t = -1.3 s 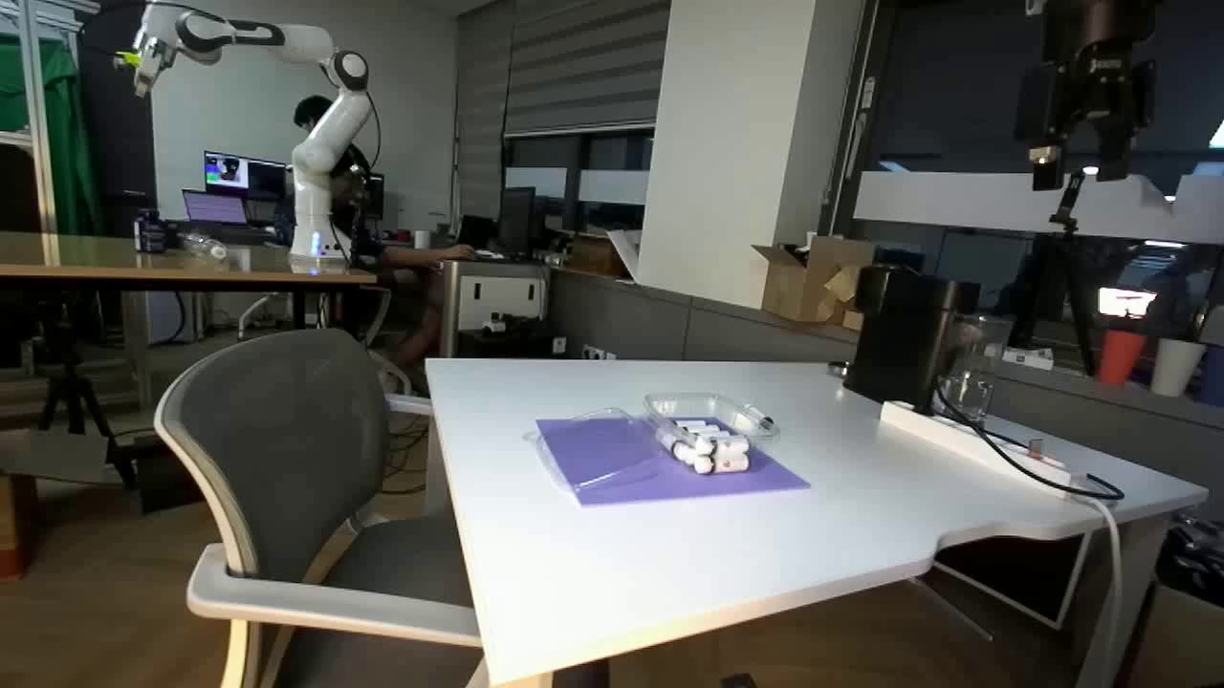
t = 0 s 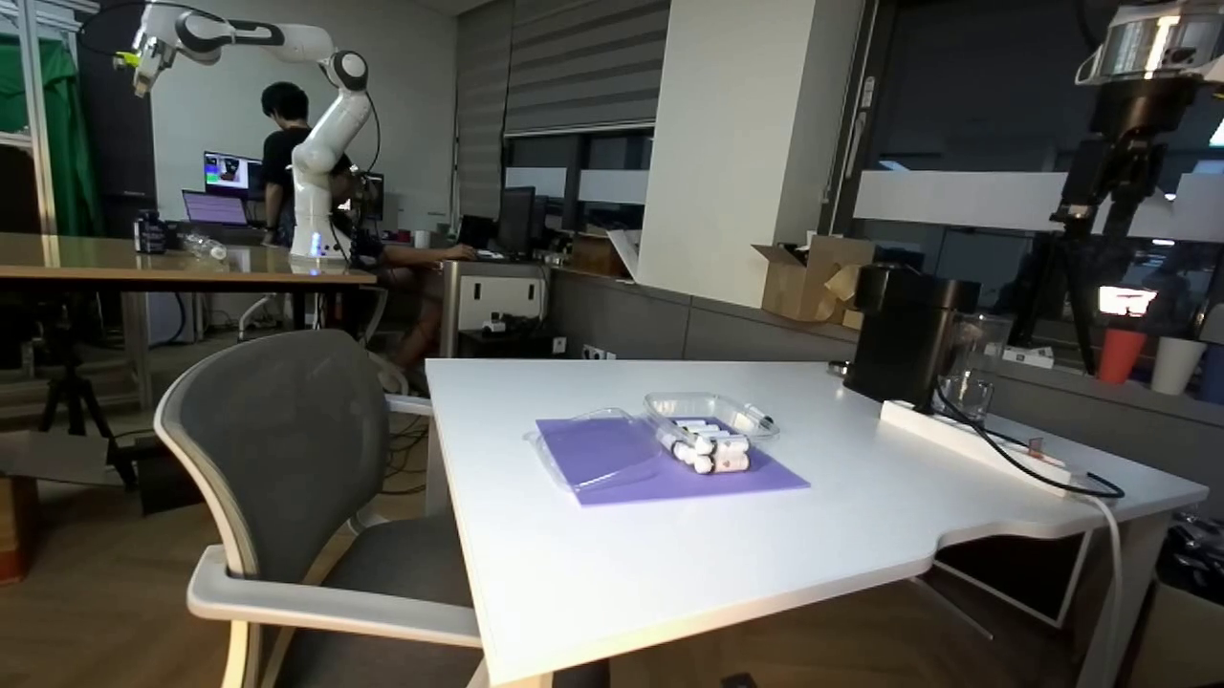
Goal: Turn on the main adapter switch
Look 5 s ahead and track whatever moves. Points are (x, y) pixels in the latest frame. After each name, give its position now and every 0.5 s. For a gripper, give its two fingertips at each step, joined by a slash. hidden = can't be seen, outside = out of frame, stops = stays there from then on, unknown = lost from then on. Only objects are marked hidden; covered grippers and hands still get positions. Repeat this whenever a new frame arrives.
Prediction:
gripper: (1111, 233)/(1077, 238) (1094, 282)/(1062, 283) (1089, 283)/(1058, 284) (1092, 308)/(1060, 307) (1087, 383)/(1071, 382) (1066, 415)/(1066, 415) (1063, 438)/(1063, 438) (1064, 451)/(1064, 451) (1059, 463)/(1059, 463) stops

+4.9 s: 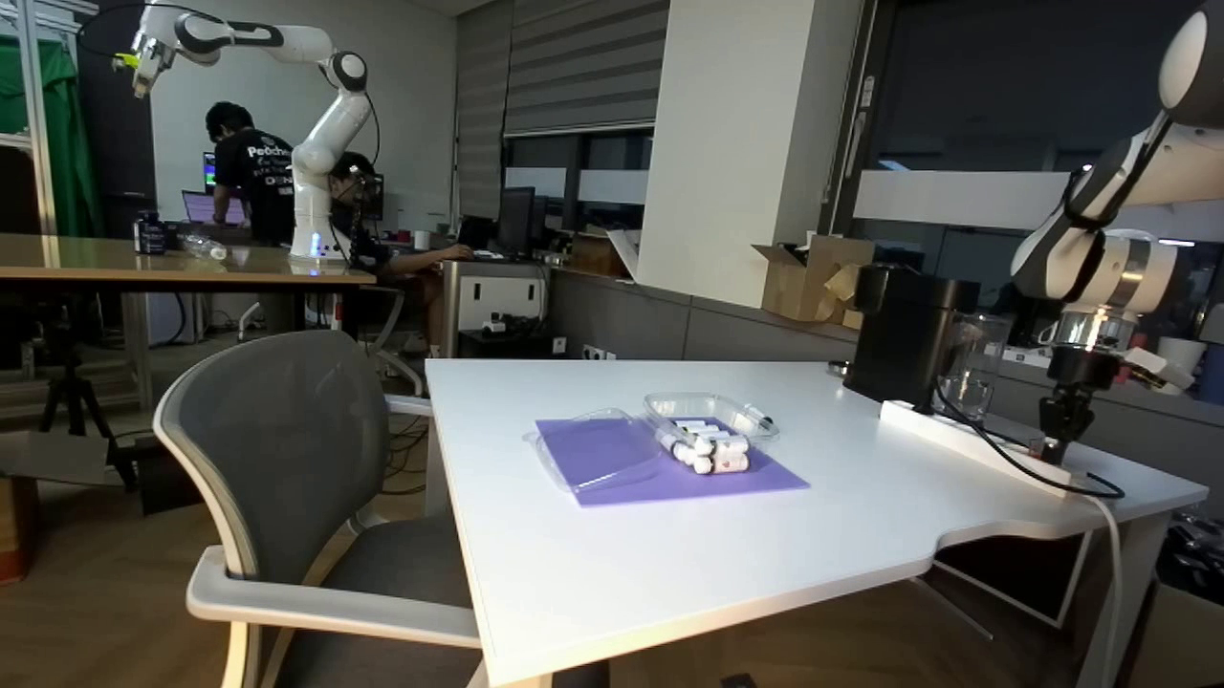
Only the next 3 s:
gripper: (1052, 462)/(1052, 462) (1046, 460)/(1046, 460) (1042, 458)/(1041, 458) (1040, 457)/(1039, 457) (1036, 444)/(1035, 444) (1042, 372)/(1035, 374) (1061, 335)/(1034, 341)

